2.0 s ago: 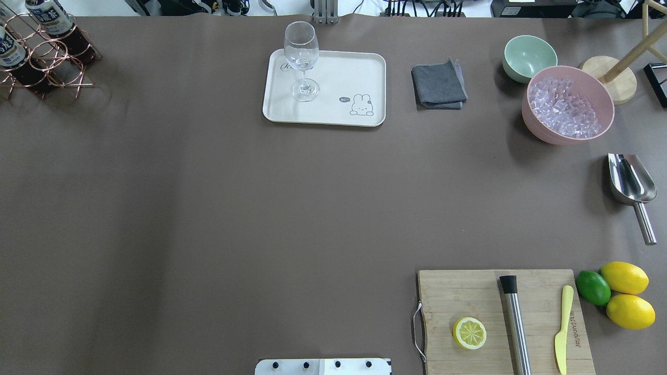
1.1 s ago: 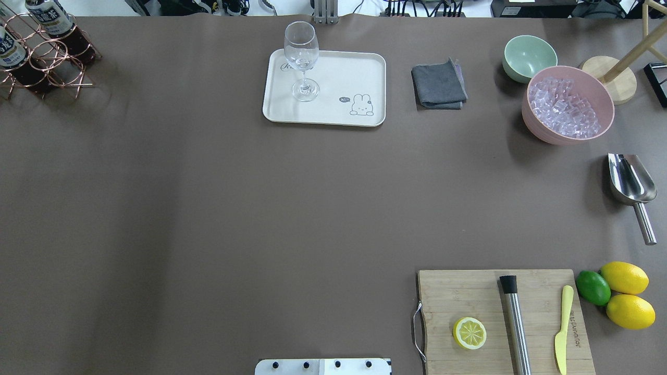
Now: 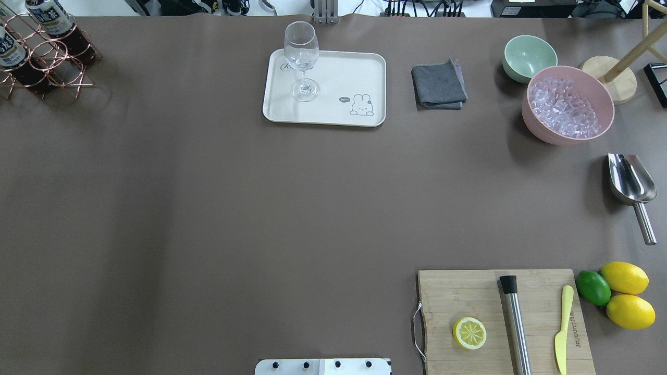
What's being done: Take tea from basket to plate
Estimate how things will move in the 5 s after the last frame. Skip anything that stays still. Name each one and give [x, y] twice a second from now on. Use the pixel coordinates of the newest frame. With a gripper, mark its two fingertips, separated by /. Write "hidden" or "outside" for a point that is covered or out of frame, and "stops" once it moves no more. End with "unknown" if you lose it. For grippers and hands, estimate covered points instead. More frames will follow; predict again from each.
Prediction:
right gripper: outside outside outside [622, 127]/[641, 106] [571, 126]/[582, 98] [481, 105]/[484, 65] [469, 108]/[469, 66] [468, 111]/[469, 70] [461, 105]/[466, 64] [455, 99]/[463, 58] [447, 111]/[455, 69]

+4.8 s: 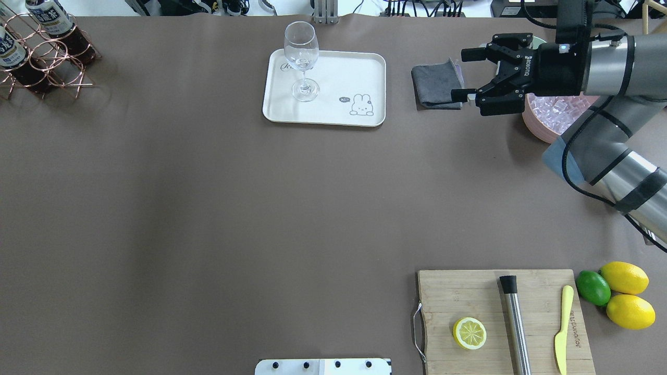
copper wire basket: [33, 52] [33, 52] [33, 52] [33, 52] [25, 58] [36, 56] [117, 105] [198, 124] [248, 164] [306, 188] [339, 200]
tea bottle with white cap: [60, 26] [60, 26] [60, 26] [60, 26] [48, 31] [66, 28] [164, 75] [241, 92] [291, 132] [344, 162] [374, 175]
tea bottle with white cap: [15, 56] [15, 56] [15, 56] [14, 56] [3, 66] [16, 61] [106, 111] [192, 137] [243, 177] [297, 205] [328, 218]
tea bottle with white cap: hidden hidden hidden hidden hidden hidden [70, 76] [148, 102] [196, 142] [254, 166] [287, 177]
left gripper: outside outside outside outside outside outside outside [135, 50]/[133, 40] [209, 92]/[207, 81] [284, 136]/[284, 124] [327, 158]/[327, 145]
right gripper: [451, 96]/[462, 55] [442, 127]/[447, 83] [432, 159]/[433, 112] [422, 190]/[419, 140] [420, 192]/[417, 143] [420, 192]/[417, 143] [421, 192]/[418, 143] [421, 192]/[419, 143] [423, 191]/[421, 142] stops

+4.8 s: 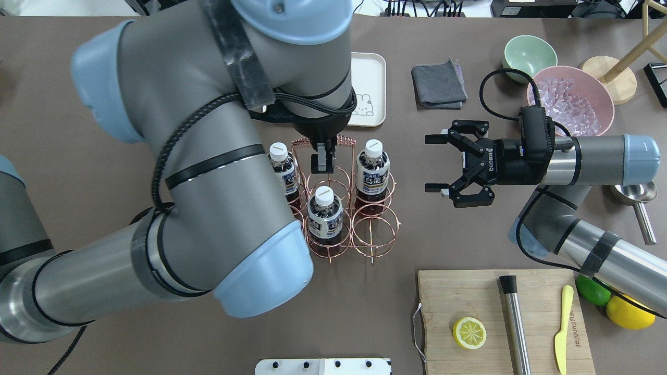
copper wire basket: [336, 201] [342, 198] [348, 196] [347, 197] [347, 197] [347, 196] [347, 196] [346, 194] [347, 192] [350, 192] [351, 188]
tea bottle with white cap: [372, 177] [377, 173] [381, 169] [381, 170] [381, 170] [381, 169] [380, 169] [380, 167] [384, 162] [390, 155] [408, 111]
tea bottle with white cap: [325, 220] [332, 216] [338, 214] [337, 214] [337, 215] [336, 214] [336, 214] [335, 211] [337, 209] [341, 208] [341, 205]
tea bottle with white cap: [283, 178] [291, 176] [298, 174] [297, 174] [297, 174] [296, 173] [296, 173] [295, 171] [298, 169] [302, 167] [302, 164]
left gripper: [323, 158]/[323, 146] [331, 157]/[331, 145] [339, 156]/[339, 144] [338, 156]/[338, 144] [338, 156]/[338, 144] [337, 155]/[337, 143] [337, 155]/[337, 143] [337, 153]/[337, 141] [336, 151]/[336, 138] [335, 149]/[335, 136] [332, 144]/[332, 131]
right gripper: [425, 187]/[425, 140] [422, 186]/[422, 138] [418, 183]/[419, 136] [408, 172]/[413, 126] [391, 165]/[399, 121] [383, 163]/[393, 120] [377, 158]/[387, 121] [375, 153]/[383, 128] [380, 143]/[387, 125] [387, 130]/[394, 114] [407, 77]/[414, 63]

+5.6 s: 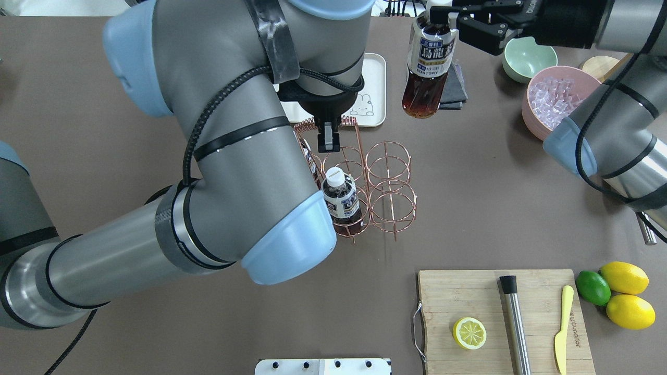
copper wire basket: [351, 184] [303, 149] [257, 118] [198, 113] [83, 80] [52, 73] [46, 57] [47, 49] stops
tea bottle with white cap: [428, 61] [392, 37] [359, 16] [362, 33] [356, 65] [355, 70] [356, 76] stops
tea bottle with white cap: [342, 201] [295, 164] [249, 131] [189, 126] [67, 88] [28, 77] [22, 59] [24, 48] stops
tea bottle with white cap: [302, 161] [252, 127] [204, 97] [151, 89] [37, 50] [3, 43] hidden hidden hidden hidden hidden
left gripper: [328, 138]/[328, 125] [268, 87]/[268, 75] [209, 40]/[208, 30] [175, 36]/[173, 26] outside outside outside outside outside outside outside
right gripper: [430, 16]/[438, 4] outside outside [358, 12]/[368, 7] [350, 42]/[364, 28] [348, 49]/[363, 35] [349, 56]/[363, 42] [349, 59]/[364, 46] [347, 63]/[369, 43] [345, 66]/[374, 40] [346, 69]/[378, 40]

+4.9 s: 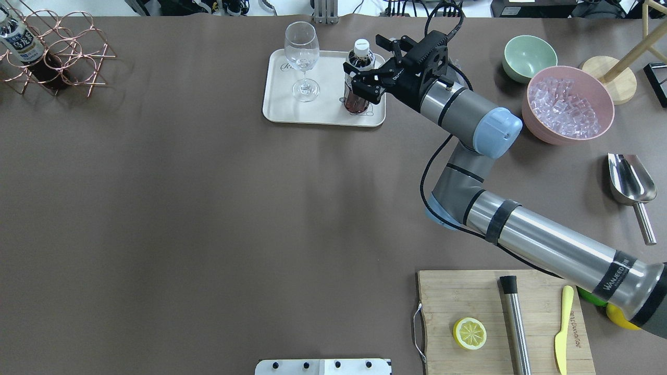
right gripper: [344, 67]/[376, 39] [353, 77]/[384, 47] [373, 98]/[400, 60] [424, 128]/[462, 49] [473, 153]/[508, 80] [541, 156]/[576, 84] [611, 156]/[645, 85] outside outside outside outside

